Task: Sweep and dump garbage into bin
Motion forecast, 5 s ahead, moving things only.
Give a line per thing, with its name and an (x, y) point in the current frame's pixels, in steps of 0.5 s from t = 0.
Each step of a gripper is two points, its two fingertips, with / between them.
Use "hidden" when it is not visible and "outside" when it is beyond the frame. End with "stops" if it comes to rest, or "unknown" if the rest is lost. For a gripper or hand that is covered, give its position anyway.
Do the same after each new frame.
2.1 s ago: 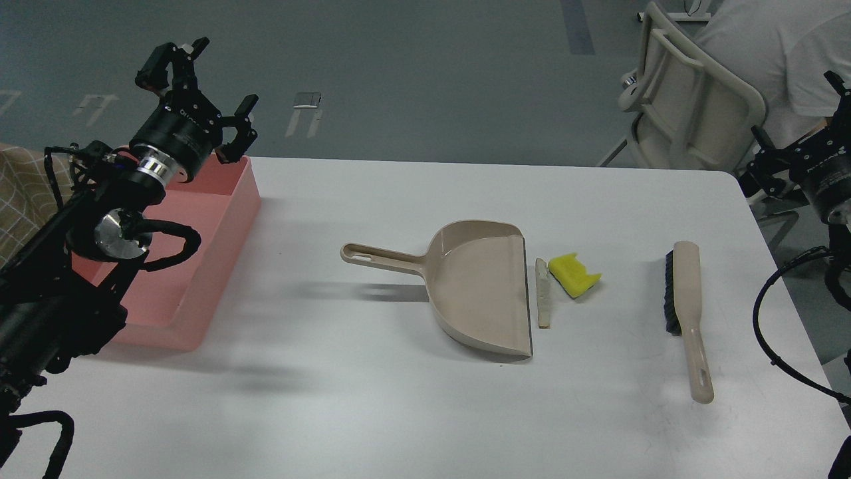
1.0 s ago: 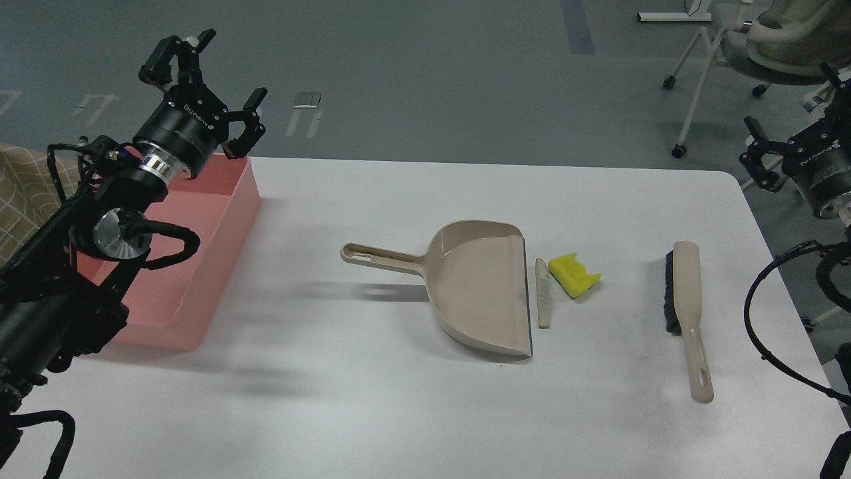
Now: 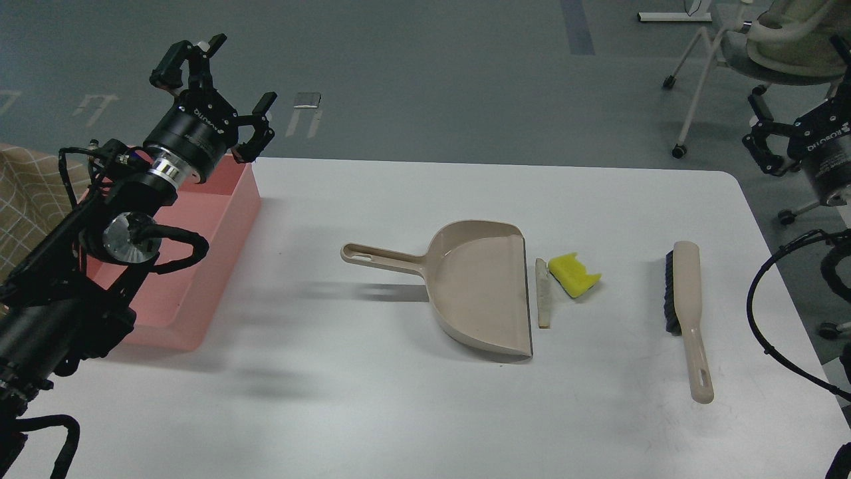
beige dustpan: (465, 283) (465, 283) (465, 283) (465, 283) (465, 283) (465, 283) (465, 283) (466, 283) (473, 265) (457, 240) (457, 256)
robot's left gripper: (221, 39)/(269, 92) (233, 48)/(280, 102) (239, 151)/(278, 200) (323, 249)/(330, 290) (352, 251)/(353, 287) (364, 241)/(365, 268) (372, 233)/(372, 258) (384, 245)/(384, 255) (386, 249)/(385, 253) (366, 224)/(366, 226) (370, 237)/(370, 239)
robot's right gripper: (841, 36)/(762, 90) (831, 60)/(754, 111) (836, 112)/(760, 157) (846, 122)/(768, 165) outside/(774, 173) outside/(779, 176) outside/(778, 179) outside/(778, 182) outside/(777, 183) outside/(841, 173) (781, 223)/(815, 257)

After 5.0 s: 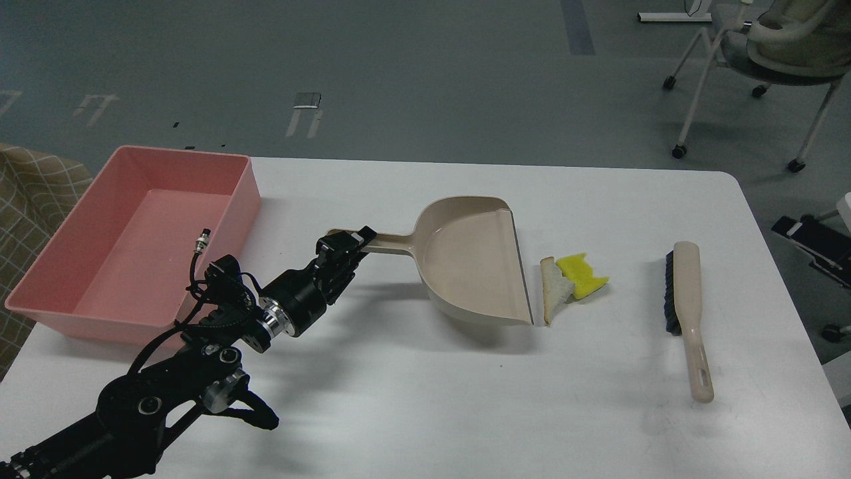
beige dustpan: (457, 257) (455, 263) (455, 263) (454, 261) (453, 259) (455, 263) (444, 271) (443, 275) (438, 262) (439, 222) (377, 151)
beige hand brush: (686, 309) (686, 309) (686, 309) (683, 309) (676, 309) (667, 306) (624, 304) (557, 296) (497, 262) (581, 238) (651, 261)
yellow sponge: (580, 277) (580, 277) (580, 277) (580, 277) (580, 277) (580, 277) (570, 277) (512, 273) (436, 253) (441, 213) (383, 147)
piece of bread: (555, 289) (555, 289) (555, 289) (555, 289) (555, 289) (555, 289) (545, 289) (489, 290) (431, 282) (433, 246) (380, 178)
robot's left gripper: (371, 237)/(370, 239) (368, 243)/(368, 245) (368, 242)/(368, 244) (367, 242)/(367, 244) (366, 240)/(365, 242) (368, 244)/(368, 246) (363, 253)/(363, 254) (362, 253)/(362, 254) (354, 244)/(354, 246) (345, 216)/(345, 218) (283, 165)/(285, 167)
robot's right gripper: (777, 227)/(813, 260) (711, 301)/(749, 323) (664, 316)/(695, 335) (672, 327)/(677, 330) (671, 342)/(673, 343) (667, 334)/(669, 335) (621, 333)/(625, 334) (550, 328)/(555, 329) (486, 290)/(490, 290) (580, 266)/(585, 267) (647, 293)/(653, 296)

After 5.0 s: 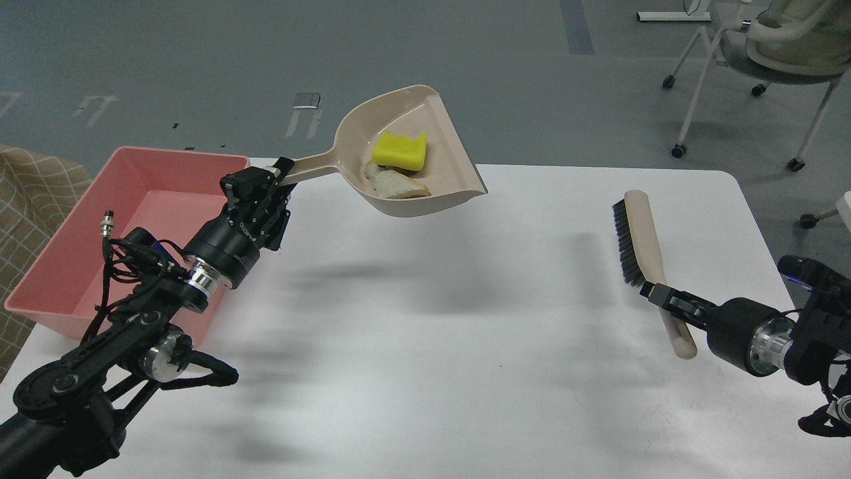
beige dustpan: (394, 156) (232, 105) (77, 147) (70, 170) (76, 169) (80, 136) (122, 72) (358, 147) (466, 222) (477, 258) (474, 265)
beige hand brush: (649, 261) (670, 267) (675, 260) (682, 246) (688, 248) (697, 249) (718, 253) (752, 262) (762, 277) (741, 291) (708, 302)
yellow sponge: (399, 152) (240, 101) (91, 146) (99, 183) (190, 241) (195, 237) (195, 237) hidden (195, 237) stops
piece of bread: (395, 182) (241, 135) (95, 178) (83, 208) (115, 220) (216, 223) (214, 226) hidden (214, 226) stops
robot's left gripper: (294, 169)/(295, 171) (125, 141)/(127, 144) outside outside outside outside outside (253, 133)/(254, 136) (381, 210)/(381, 212) (393, 224)/(390, 239) (383, 213)/(377, 250)
robot's right gripper: (642, 288)/(648, 291) (666, 296)/(671, 300) (667, 286)/(672, 290) (678, 271)/(682, 276) (681, 272)/(686, 277) (692, 272)/(696, 277) (709, 276)/(713, 281) (746, 289)/(750, 294) (766, 299)/(771, 304) (732, 318)/(739, 321) (707, 332)/(715, 334)

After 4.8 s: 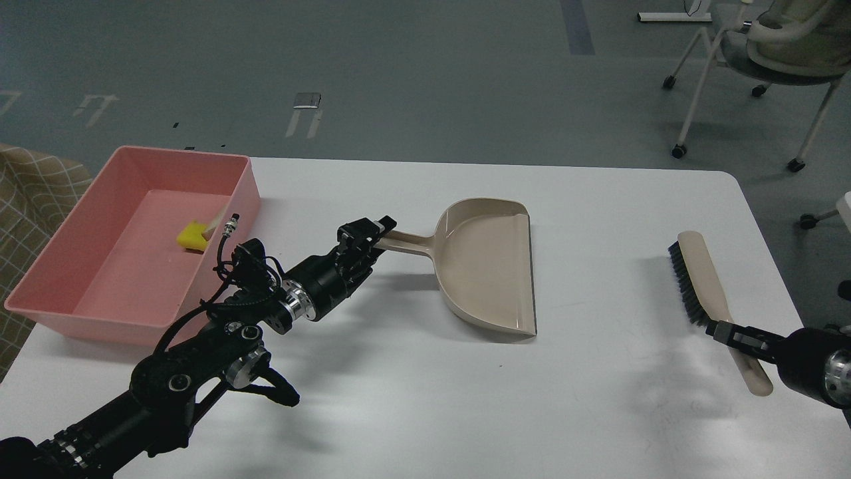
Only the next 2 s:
beige hand brush: (711, 301) (703, 305) (697, 308) (690, 311) (686, 315)
robot's left gripper: (388, 216)/(382, 252) (370, 207)/(364, 244) (327, 180)/(327, 221) (242, 101)/(262, 151) (162, 50)/(211, 101)
robot's right gripper: (711, 330)/(718, 333) (697, 330)/(717, 337) (687, 318)/(729, 335) (775, 179)/(791, 223) (764, 65)/(714, 122)

